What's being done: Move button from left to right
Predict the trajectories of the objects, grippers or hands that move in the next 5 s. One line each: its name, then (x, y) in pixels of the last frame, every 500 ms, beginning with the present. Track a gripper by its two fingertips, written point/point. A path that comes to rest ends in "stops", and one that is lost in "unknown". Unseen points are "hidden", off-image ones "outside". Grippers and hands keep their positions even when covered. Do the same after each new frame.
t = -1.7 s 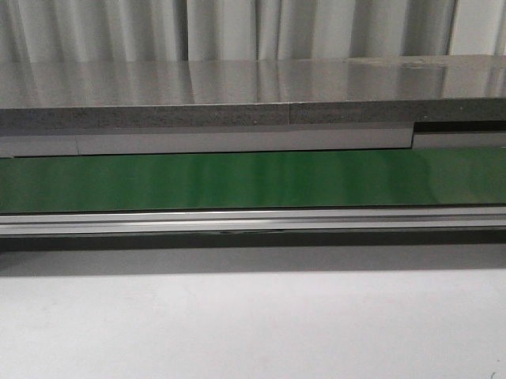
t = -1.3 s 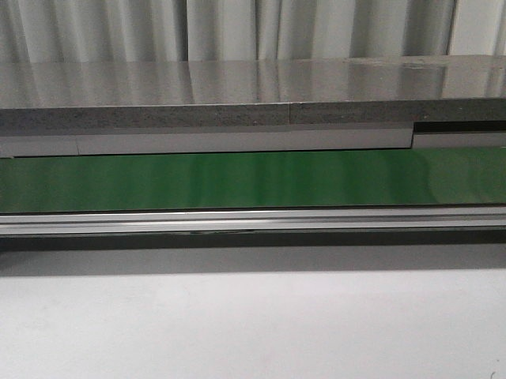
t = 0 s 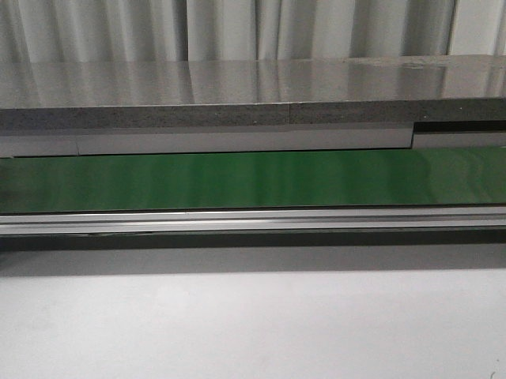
black push button with yellow cap: hidden hidden (2, 169) (23, 173) (44, 177) (71, 179) (106, 178) (142, 178) (180, 177) (218, 176) (256, 175)

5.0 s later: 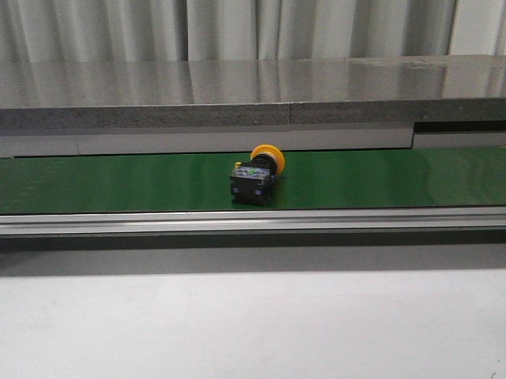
black push button with yellow cap: (256, 175) (291, 174) (327, 173) (353, 174) (366, 176) hidden hidden hidden hidden hidden hidden
robot's right gripper: outside (466, 83)/outside (346, 130)/(404, 138) (325, 167)/(378, 172) (339, 176)/(374, 178) (371, 129)/(402, 130) (493, 80)/outside outside outside outside outside

